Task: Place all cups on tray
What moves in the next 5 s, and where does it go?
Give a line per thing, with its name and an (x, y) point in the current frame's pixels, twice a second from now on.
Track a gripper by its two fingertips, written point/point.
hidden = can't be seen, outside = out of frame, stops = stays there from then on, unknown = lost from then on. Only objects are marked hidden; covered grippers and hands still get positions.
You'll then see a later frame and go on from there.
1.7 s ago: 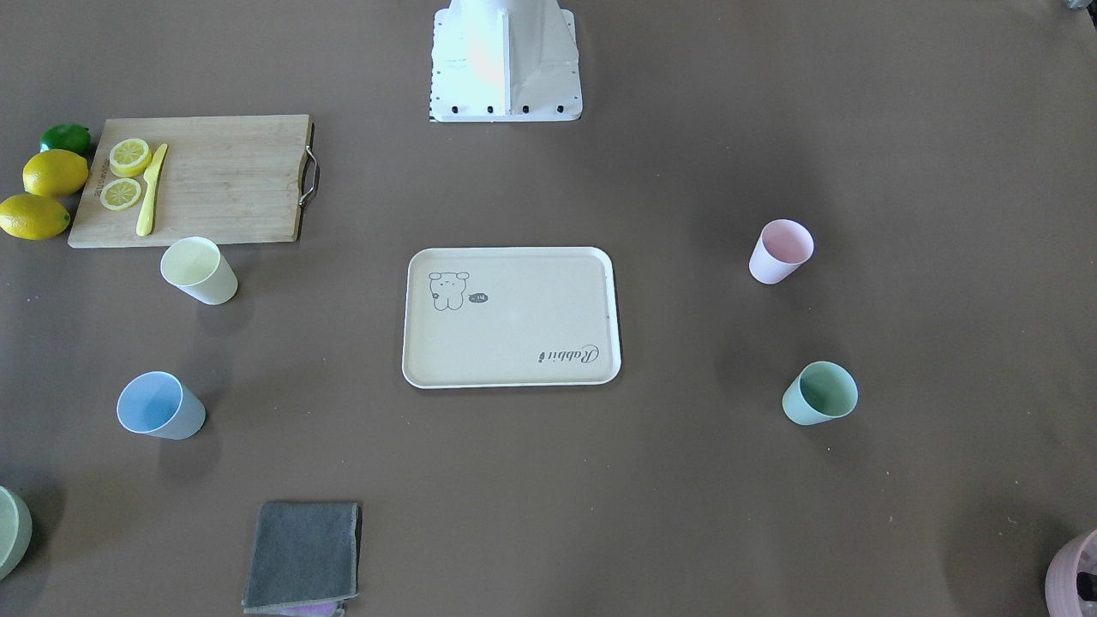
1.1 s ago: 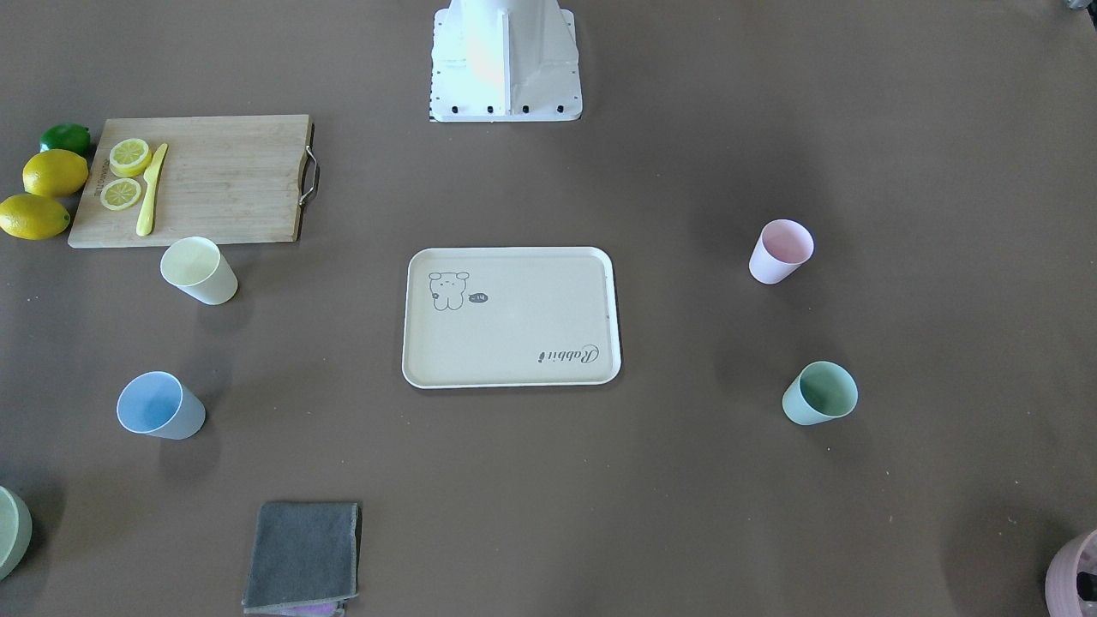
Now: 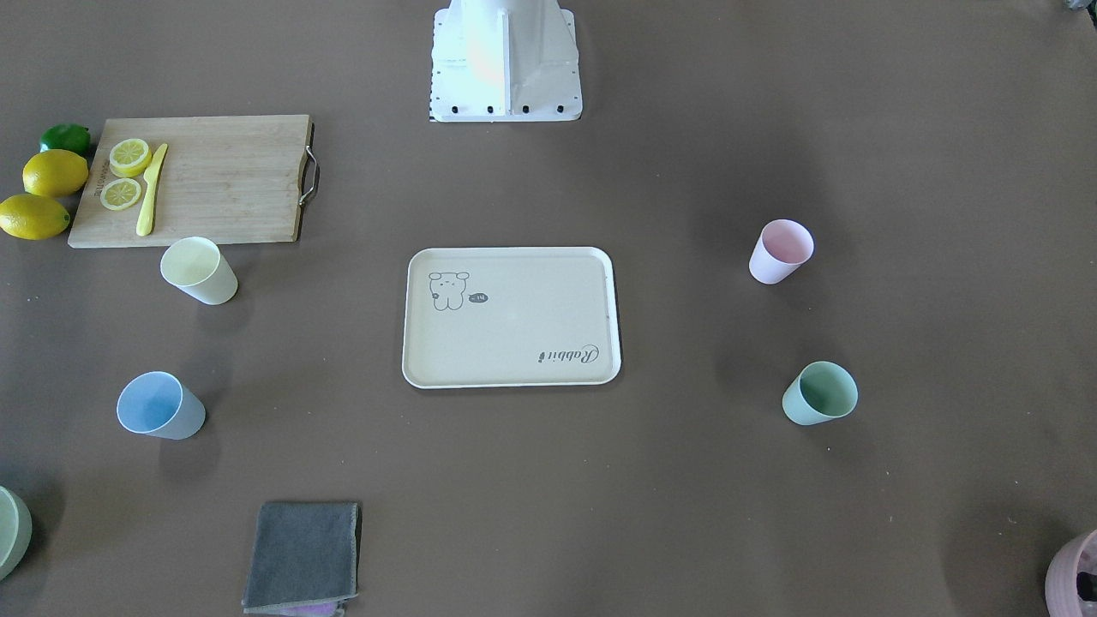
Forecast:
pale yellow cup: (199, 271) (199, 271) (199, 271) (207, 272) (267, 277) (330, 280) (407, 276) (431, 274) stops
pink cup: (780, 250) (780, 250) (780, 250) (780, 250) (780, 250) (780, 250) (780, 250) (731, 254) (662, 258) (593, 263) (573, 274)
robot's left gripper: outside (1085, 222)/(1015, 211) (976, 225)/(910, 220) (933, 228)/(868, 225) (884, 232)/(825, 230) (844, 242)/(796, 240) (815, 245)/(784, 243) (782, 247)/(780, 247) (712, 254)/(710, 254) (615, 256)/(613, 256) (587, 279)/(584, 279)
robot's right gripper: outside (34, 268)/outside (137, 268)/(76, 289) (188, 267)/(140, 284) (219, 286)/(215, 287) (312, 292)/(310, 293) (396, 289)/(395, 289) (421, 285)/(412, 287) (412, 284)/(363, 297) (247, 331)/(178, 349) (139, 382)/(64, 396)

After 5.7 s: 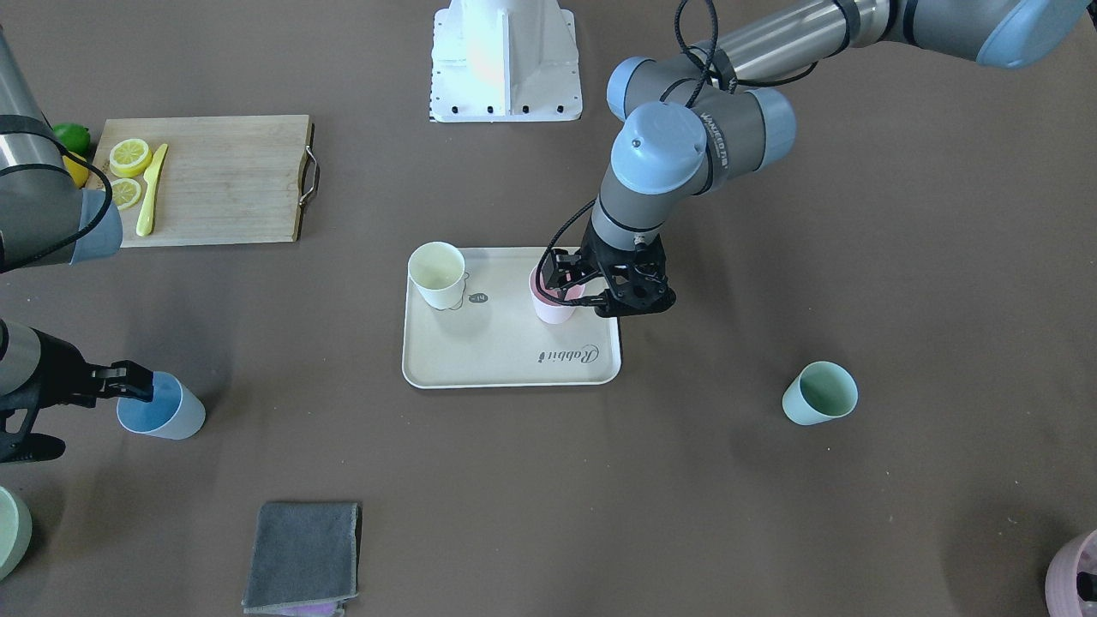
blue cup: (159, 406) (207, 400) (287, 378) (391, 345) (437, 331) stops
green cup: (819, 392) (819, 392) (819, 392) (819, 392) (812, 392) (799, 391) (713, 371) (616, 349) (574, 341) stops
robot's left gripper: (618, 290)/(561, 294) (710, 298)/(645, 300) (874, 325)/(804, 321) (919, 374)/(850, 372) (897, 401)/(832, 400) (830, 394)/(805, 392) (751, 384)/(749, 384) (612, 343)/(610, 343) (594, 342)/(585, 343) (675, 345)/(612, 348) (898, 334)/(824, 329)
robot's right gripper: (152, 393)/(90, 400) (168, 405)/(163, 406) (294, 379)/(292, 379) (401, 341)/(398, 341) (424, 334)/(405, 335) (397, 342)/(334, 346) (333, 355)/(266, 360) (206, 365)/(137, 375) (161, 367)/(90, 377) (131, 371)/(58, 380) (14, 374)/outside

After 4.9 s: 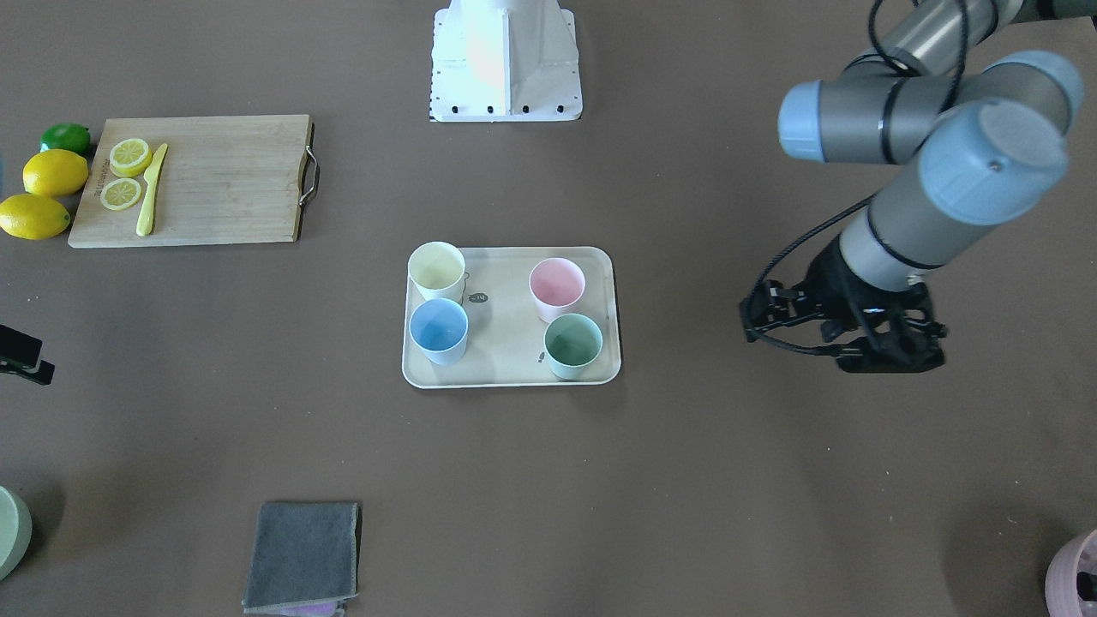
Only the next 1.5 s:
robot's left gripper: (823, 337)/(752, 335) (1080, 316)/(999, 302) outside outside
robot's right gripper: (48, 376)/outside outside outside outside

